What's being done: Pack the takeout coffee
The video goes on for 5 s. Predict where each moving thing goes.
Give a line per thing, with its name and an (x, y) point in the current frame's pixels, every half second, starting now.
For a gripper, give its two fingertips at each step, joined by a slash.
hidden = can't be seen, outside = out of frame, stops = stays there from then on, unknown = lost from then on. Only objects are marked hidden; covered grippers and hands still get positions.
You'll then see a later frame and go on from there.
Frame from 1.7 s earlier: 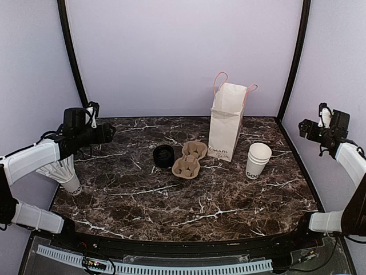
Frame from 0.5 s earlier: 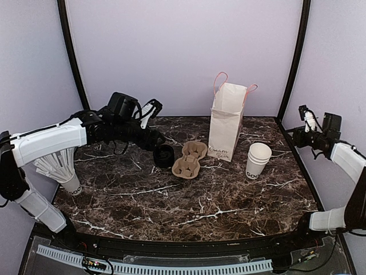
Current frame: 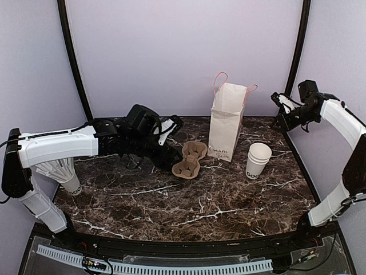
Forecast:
white paper cup: (258, 158) (258, 158) (258, 158) (258, 159) (259, 156) (259, 152) (259, 148) (267, 142) (269, 142) (247, 164) (234, 175)
stack of white paper cups: (257, 163) (257, 163) (257, 163) (257, 164) (257, 161) (256, 157) (256, 153) (264, 146) (268, 145) (245, 169) (232, 179)
robot's left gripper: (168, 148)/(181, 158) (173, 150)/(185, 160) (173, 150)/(186, 161) (174, 151)/(187, 163) (175, 151)/(188, 163) (194, 144)/(207, 154) (199, 147)/(212, 156) (198, 151)/(210, 161) (197, 154)/(210, 163) (201, 153)/(215, 159) (209, 157)/(220, 157)
robot's right gripper: (271, 127)/(276, 124) (268, 143)/(272, 140) (267, 146)/(270, 144) (267, 149)/(268, 148) (267, 148)/(267, 148) (267, 138)/(267, 138) (268, 137)/(269, 136) (275, 130)/(276, 130) (276, 131)/(276, 131) (254, 146)/(254, 146) (234, 160)/(234, 160)

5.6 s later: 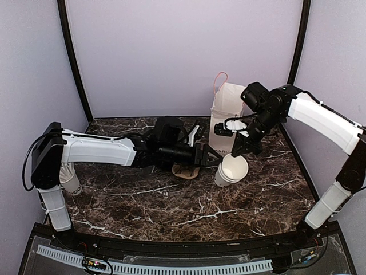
white paper cup: (233, 169) (233, 166) (233, 164) (231, 166) (235, 168) (237, 169) (237, 168) (237, 168) (236, 167) (232, 160) (224, 161)
stack of white paper cups: (230, 172) (232, 168) (233, 166) (231, 171) (234, 173) (236, 174) (236, 174) (236, 174) (235, 174) (231, 168) (222, 168)
robot's left gripper: (211, 161)/(222, 160) (210, 163)/(220, 161) (208, 161)/(218, 159) (197, 167)/(209, 166) (187, 150)/(200, 150) (183, 154)/(197, 155) (181, 155)/(195, 157) (181, 156)/(195, 157) (181, 158)/(195, 159) (196, 156)/(208, 154) (206, 159)/(216, 155)
robot's right gripper: (233, 155)/(233, 155) (231, 157)/(231, 157) (229, 147)/(229, 147) (228, 150)/(228, 150) (227, 158)/(227, 156) (235, 150)/(235, 144) (242, 172)/(242, 162) (238, 172)/(238, 166) (236, 168)/(236, 168) (233, 160)/(233, 160) (225, 159)/(225, 159)

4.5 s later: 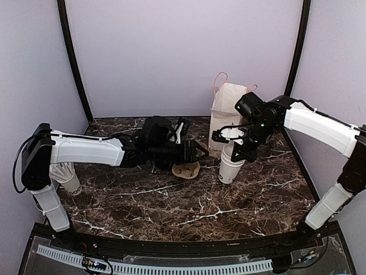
white paper cup: (232, 160) (224, 161) (222, 162) (221, 159) (221, 159) (222, 159) (219, 145) (224, 146) (207, 170) (187, 192) (182, 195)
stack of white paper cups: (230, 168) (221, 168) (220, 169) (218, 167) (219, 166) (221, 166) (214, 165) stops
robot's left gripper: (196, 156)/(208, 154) (206, 159)/(216, 155) (209, 159)/(219, 155) (207, 163)/(217, 158) (210, 160)/(219, 155) (211, 162)/(220, 157) (205, 176)/(215, 171) (201, 175)/(212, 171) (172, 144)/(185, 139) (139, 137)/(151, 133) (152, 132)/(162, 128)
robot's right gripper: (233, 160)/(233, 160) (225, 159)/(225, 159) (222, 159)/(223, 159) (221, 156)/(221, 155) (222, 156)/(222, 156) (223, 156)/(223, 156) (225, 142)/(225, 142) (231, 138)/(231, 138) (214, 175)/(214, 174) (185, 197)/(185, 197) (188, 200)/(185, 190)

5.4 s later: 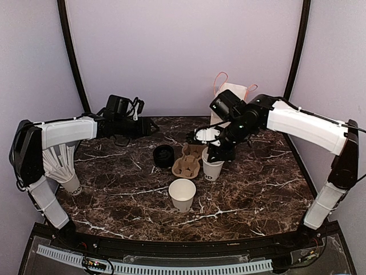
stack of white paper cups: (213, 164) (213, 164) (221, 163) (253, 157) (276, 145) (278, 143) stops
robot's left gripper: (148, 132)/(159, 129) (147, 129)/(158, 127) (147, 130)/(158, 128) (146, 132)/(157, 130) (145, 132)/(156, 130) (144, 133)/(155, 131) (142, 125)/(153, 125) (160, 140)/(174, 148) (162, 149)/(171, 154) (167, 149)/(175, 154) (168, 152)/(175, 157)
robot's right gripper: (209, 162)/(209, 154) (219, 167)/(220, 159) (217, 167)/(217, 166) (253, 159)/(253, 158) (274, 144)/(275, 144) (272, 137)/(280, 133) (249, 150)/(253, 144) (245, 158)/(247, 149) (245, 160)/(248, 152) (243, 163)/(246, 155) (243, 164)/(246, 155)

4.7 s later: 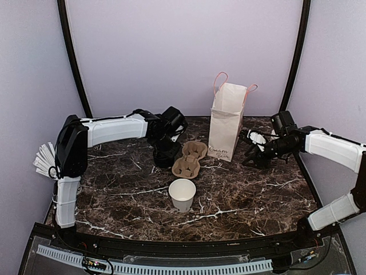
black cup lid: (164, 154) (164, 154) (164, 154) (164, 154) (164, 154) (164, 154) (162, 154) (163, 134) (175, 118) (178, 107) (178, 103)
robot's left gripper: (167, 150)/(175, 155) (168, 154)/(173, 158) (169, 149)/(172, 151) (165, 138)/(176, 144) (163, 147)/(172, 150) (167, 154)/(174, 156) (169, 155)/(171, 156) (171, 137)/(173, 138) (180, 110)/(181, 110) (178, 104)/(177, 104) (176, 100)/(176, 100)
robot's right gripper: (243, 164)/(246, 155) (243, 164)/(246, 155) (243, 164)/(246, 155) (243, 165)/(246, 156) (243, 166)/(245, 158) (242, 168)/(245, 160) (242, 170)/(244, 161) (240, 171)/(243, 163) (230, 119)/(235, 108) (191, 119)/(197, 100) (179, 117)/(188, 93)

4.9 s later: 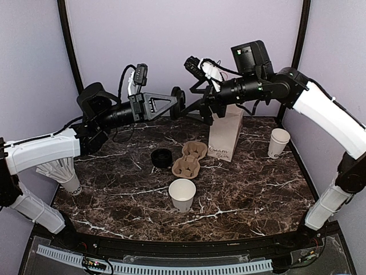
white paper cup: (182, 195) (182, 195) (182, 195) (182, 195) (183, 195) (195, 199) (200, 200) (200, 200) (198, 201) (196, 203) (196, 203)
black cup lid: (178, 103) (177, 104) (178, 109) (195, 151) (200, 168) (205, 178) (206, 187) (204, 191) (202, 192) (200, 195) (200, 197)
robot's left gripper: (176, 100)/(176, 100) (176, 101)/(176, 101) (177, 105)/(176, 102) (152, 133)/(163, 134) (152, 185)/(162, 187) (181, 193)/(189, 195) (179, 194)/(188, 196) (178, 194)/(186, 196) (181, 194)/(189, 195) stops
robot's right gripper: (182, 115)/(191, 91) (175, 120)/(184, 98) (176, 117)/(184, 99) (199, 161)/(202, 142) (206, 177)/(200, 158) (211, 186)/(203, 168) (216, 196)/(207, 180) (212, 195)/(204, 179) (210, 198)/(201, 181) (209, 200)/(199, 183) (208, 202)/(197, 184)

